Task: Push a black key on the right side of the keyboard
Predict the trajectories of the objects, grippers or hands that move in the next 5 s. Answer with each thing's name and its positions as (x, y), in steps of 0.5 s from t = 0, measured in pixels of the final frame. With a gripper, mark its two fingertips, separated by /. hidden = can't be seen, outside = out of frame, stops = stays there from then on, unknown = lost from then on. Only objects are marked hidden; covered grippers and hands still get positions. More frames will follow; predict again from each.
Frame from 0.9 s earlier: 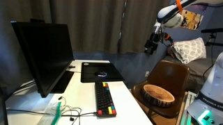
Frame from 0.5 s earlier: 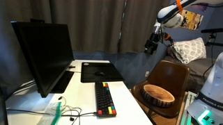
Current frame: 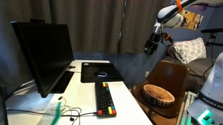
gripper: (151, 55)/(146, 53) (145, 56)/(140, 55) (133, 64)/(131, 65) (119, 66)/(120, 69) (118, 66)/(119, 69) (110, 69)/(113, 73) (103, 74)/(104, 76) (102, 77)/(102, 78) (102, 81)/(102, 81) (100, 82)/(100, 82) (99, 82)/(99, 82)

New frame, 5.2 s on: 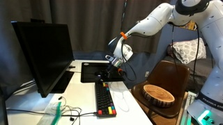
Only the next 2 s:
gripper: (99, 83)/(99, 83) (99, 82)/(99, 82) (97, 73)/(98, 75) (111, 73)/(114, 75) (121, 67)/(127, 67)

